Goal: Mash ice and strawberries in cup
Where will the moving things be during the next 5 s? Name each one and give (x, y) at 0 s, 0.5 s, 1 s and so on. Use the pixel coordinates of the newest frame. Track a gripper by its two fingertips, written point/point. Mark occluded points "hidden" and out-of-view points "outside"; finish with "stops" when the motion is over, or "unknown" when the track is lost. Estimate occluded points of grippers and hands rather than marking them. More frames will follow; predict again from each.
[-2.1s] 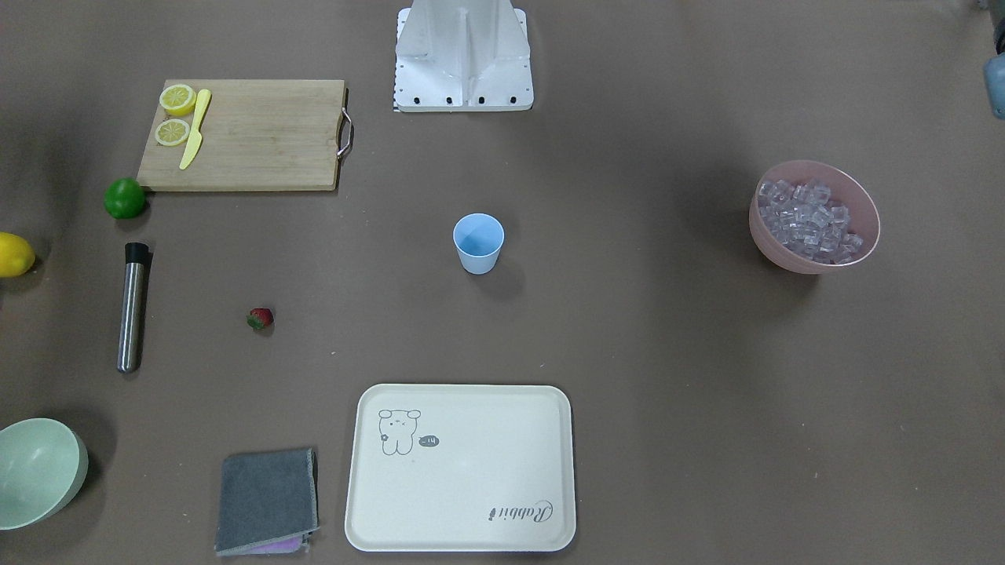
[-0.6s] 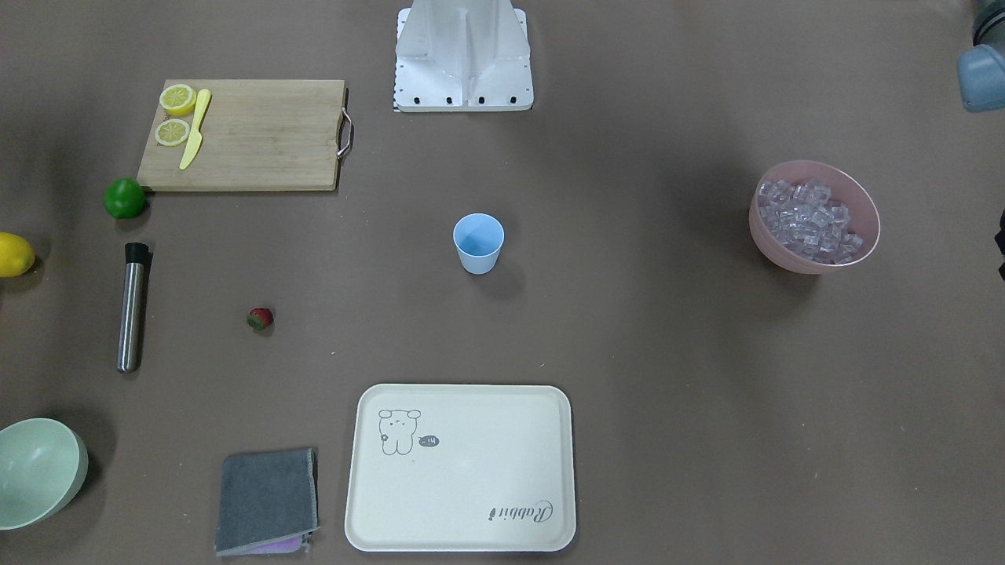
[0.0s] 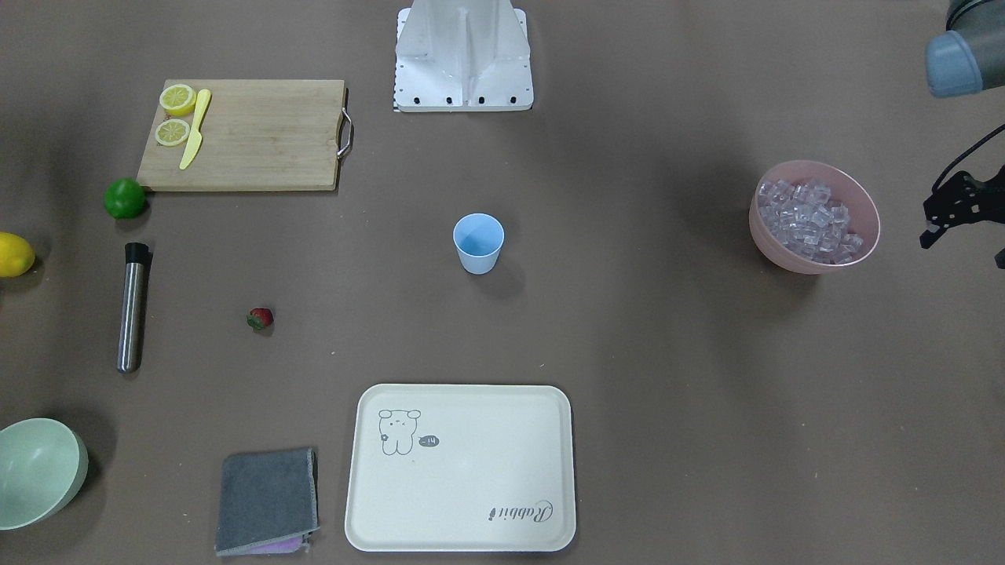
clear ice cube: (818, 199) (818, 199) (818, 199) (818, 199) (818, 199) (819, 202) (810, 208) (798, 216) (785, 224) (714, 223) (620, 219)
robot's left gripper: (996, 264)/(926, 245) (918, 258)/(857, 231) (883, 244)/(833, 210) (840, 234)/(798, 196) (821, 234)/(784, 197) (818, 225)/(796, 203) (815, 218)/(803, 206) (821, 214)/(808, 201) (792, 239)/(778, 224) (701, 242)/(686, 227) (605, 233)/(590, 218)

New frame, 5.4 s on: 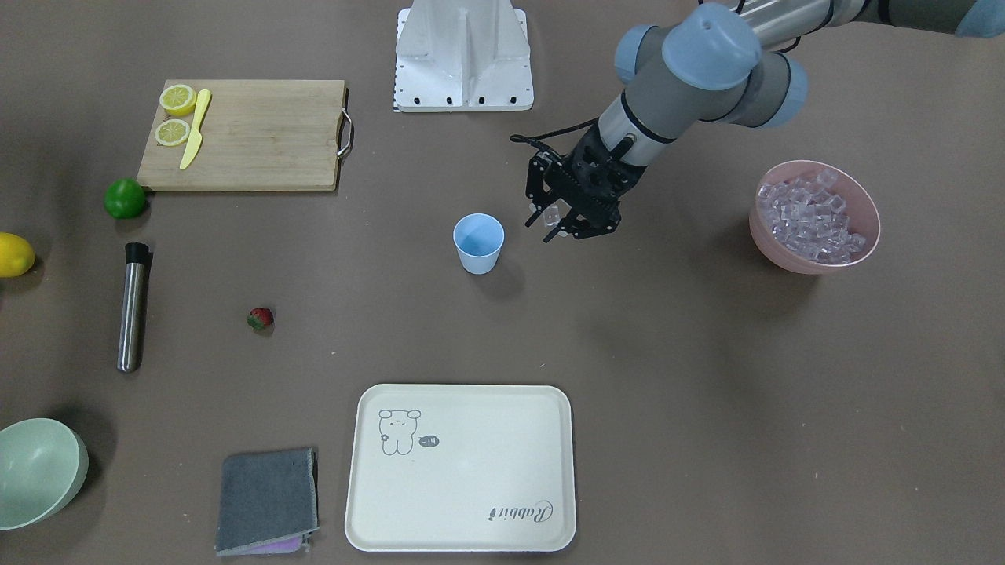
clear ice cube: (550, 217) (516, 219) (483, 222) (477, 238) (479, 254) stops
robot's left gripper: (545, 237)/(530, 224) (492, 231)/(477, 219) (473, 239)/(457, 228) (475, 248)/(458, 235) (491, 253)/(446, 219) (567, 265)/(522, 224) (671, 280)/(629, 235) (769, 283)/(730, 238) (814, 273)/(778, 230) (847, 255)/(812, 213) (830, 245)/(801, 205)

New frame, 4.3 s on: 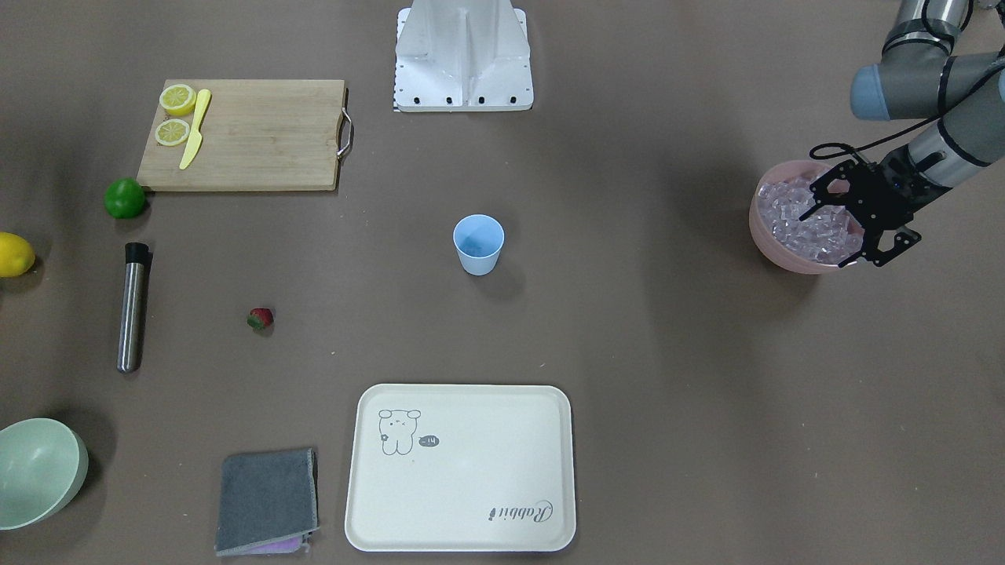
clear ice cube: (807, 215) (807, 215) (807, 215) (807, 215) (807, 215) (808, 215) (797, 219) (773, 226) (749, 234) (672, 233) (595, 232)
robot's left gripper: (837, 263)/(803, 221) (841, 249)/(809, 208) (826, 239)/(799, 202) (825, 227)/(802, 195) (817, 232)/(795, 200) (815, 228)/(798, 204) (810, 222)/(801, 209) (798, 223)/(789, 209) (751, 243)/(740, 228) (674, 245)/(663, 230) (580, 243)/(567, 229)

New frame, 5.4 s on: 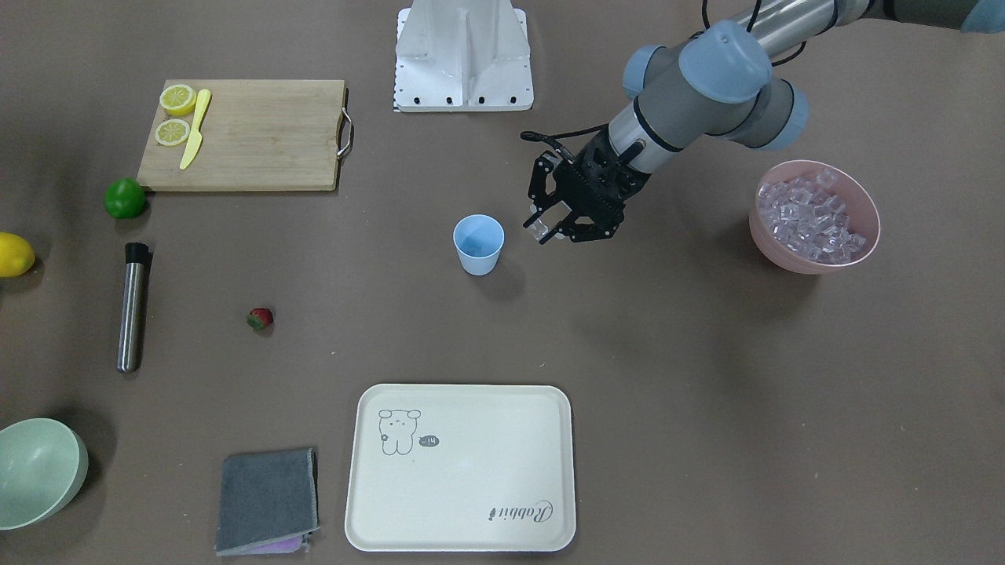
clear ice cube: (537, 231) (521, 230) (505, 230) (489, 229) (483, 239) (477, 248) stops
robot's left gripper: (541, 239)/(528, 226) (514, 237)/(501, 224) (500, 235)/(487, 223) (494, 238)/(481, 227) (487, 244)/(473, 232) (508, 248)/(465, 208) (576, 253)/(532, 210) (671, 257)/(631, 210) (753, 253)/(717, 207) (815, 246)/(782, 201) (838, 243)/(806, 203)

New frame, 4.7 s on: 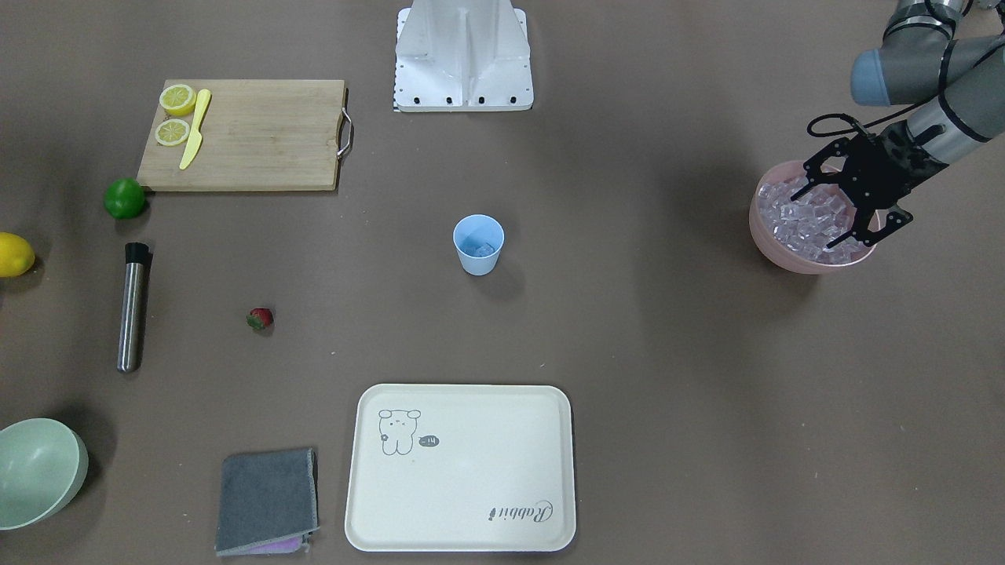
robot's left gripper: (828, 244)/(795, 201) (838, 242)/(806, 204) (822, 239)/(795, 204) (813, 236)/(787, 202) (809, 232)/(786, 201) (803, 227)/(788, 206) (798, 220)/(792, 213) (801, 216)/(801, 215) (822, 232)/(803, 208) (841, 239)/(806, 199) (842, 244)/(806, 205)

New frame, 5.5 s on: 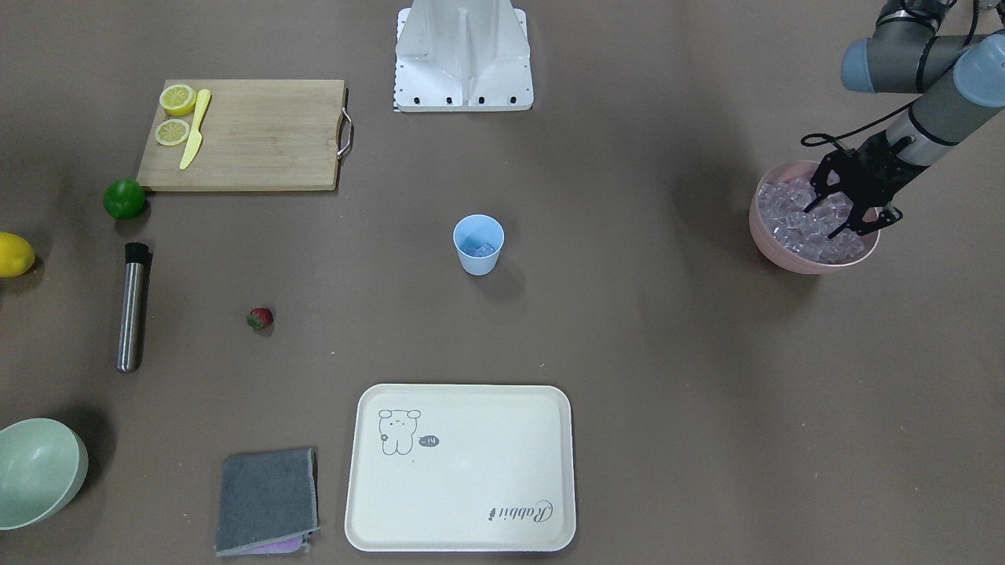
clear ice cube: (821, 220) (808, 217) (796, 214) (724, 216) (637, 220) (551, 223) (501, 226) (480, 233) (479, 248) stops
robot's left gripper: (831, 236)/(808, 210) (823, 227)/(806, 209) (799, 219)/(790, 209) (751, 240)/(741, 228) (658, 242)/(648, 230) (554, 233)/(543, 221) (495, 236)/(484, 226) (483, 242)/(472, 232) (484, 242)/(470, 228) (518, 246)/(477, 205) (623, 293)/(575, 253)

